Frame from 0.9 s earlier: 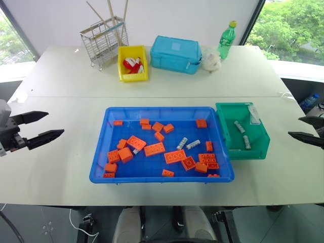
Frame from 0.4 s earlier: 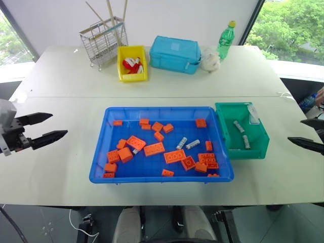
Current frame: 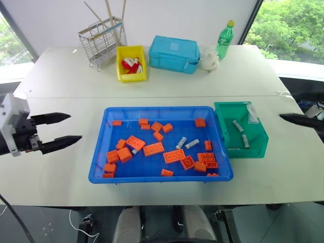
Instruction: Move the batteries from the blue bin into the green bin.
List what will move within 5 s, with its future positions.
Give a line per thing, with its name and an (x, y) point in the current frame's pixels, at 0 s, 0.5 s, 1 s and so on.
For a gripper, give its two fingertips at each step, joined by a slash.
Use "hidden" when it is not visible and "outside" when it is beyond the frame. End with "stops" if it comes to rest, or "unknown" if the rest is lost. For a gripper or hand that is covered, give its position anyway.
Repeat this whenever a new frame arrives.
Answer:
grey battery: (139, 149) (139, 149) (139, 149) (139, 149) (136, 148) (135, 148) (135, 148) (135, 148) (135, 148) (142, 136) (226, 109)
long orange brick: (136, 143) (136, 143) (136, 143) (136, 143) (134, 142) (130, 139) (127, 135) stops
left gripper: (71, 116)/(82, 137) (94, 129)/(99, 155) (96, 132)/(101, 158) (98, 133)/(103, 159) (99, 133)/(105, 159) (101, 132)/(107, 157) (103, 130)/(109, 154) (103, 132)/(108, 156) (102, 131)/(108, 156) (106, 129)/(112, 155) (129, 124)/(133, 151)
right gripper: (281, 114)/(279, 115) (178, 111)/(178, 135) (159, 125)/(153, 145) (145, 137)/(136, 153) (141, 142)/(135, 150) (136, 140)/(131, 147) (130, 136)/(126, 144) (144, 141)/(140, 155) (139, 144)/(138, 157) (141, 133)/(140, 140) (228, 107)/(226, 112)

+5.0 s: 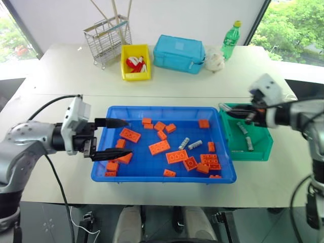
grey battery: (226, 109) (235, 141) hidden hidden hidden (239, 146) stops
grey battery: (182, 143) (182, 143) (182, 143) (186, 135) (191, 127) (216, 113) (237, 138) (235, 140) stops
grey battery: (193, 144) (193, 144) (193, 144) (193, 144) (193, 144) (193, 144) (193, 144) (193, 144) (207, 135) (230, 120) (242, 126)
long hollow orange brick: (175, 156) (175, 156) (175, 156) (176, 159) (176, 161) stops
square orange brick: (188, 163) (188, 163) (188, 163) (190, 166) (191, 169) (192, 171) stops
left gripper: (129, 124)/(133, 151) (136, 124)/(138, 150) (140, 124)/(142, 150) (140, 123)/(143, 150) (141, 123)/(143, 150) (143, 122)/(145, 148) (145, 121)/(147, 148) (146, 123)/(148, 150) (145, 122)/(147, 149) (144, 120)/(145, 147) (142, 118)/(144, 144)
right gripper: (228, 107)/(226, 112) (235, 101)/(226, 112) (185, 126)/(174, 144) (188, 124)/(179, 137) (191, 122)/(184, 131) (217, 110)/(209, 119) (251, 112)/(233, 127) (203, 122)/(199, 144) (205, 121)/(205, 139) (226, 110)/(224, 119) (239, 113)/(233, 119)

